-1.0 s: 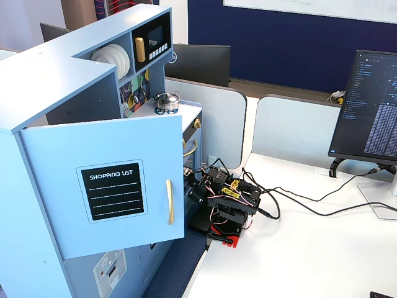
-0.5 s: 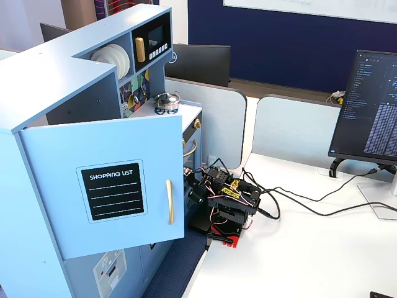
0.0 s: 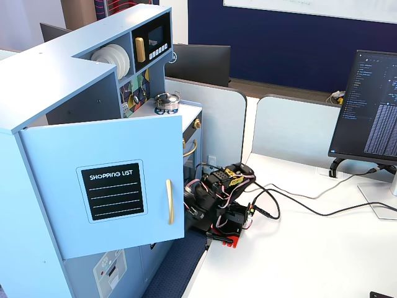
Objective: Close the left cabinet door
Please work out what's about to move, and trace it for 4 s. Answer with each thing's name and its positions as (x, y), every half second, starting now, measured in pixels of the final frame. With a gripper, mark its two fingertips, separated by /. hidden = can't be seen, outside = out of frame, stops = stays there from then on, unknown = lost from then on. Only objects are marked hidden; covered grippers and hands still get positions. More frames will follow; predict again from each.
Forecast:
light blue cabinet door with shopping list: (110, 184) (110, 184) (110, 184) (109, 183) (105, 174) (88, 163) (81, 161) stops
black robot gripper: (166, 210)/(172, 216) (210, 260)/(220, 263) (198, 282)/(208, 286) (174, 275)/(184, 280) (145, 249)/(154, 256) (115, 204)/(118, 212) (132, 201)/(135, 208) (166, 170)/(167, 175) (176, 174)/(177, 176)

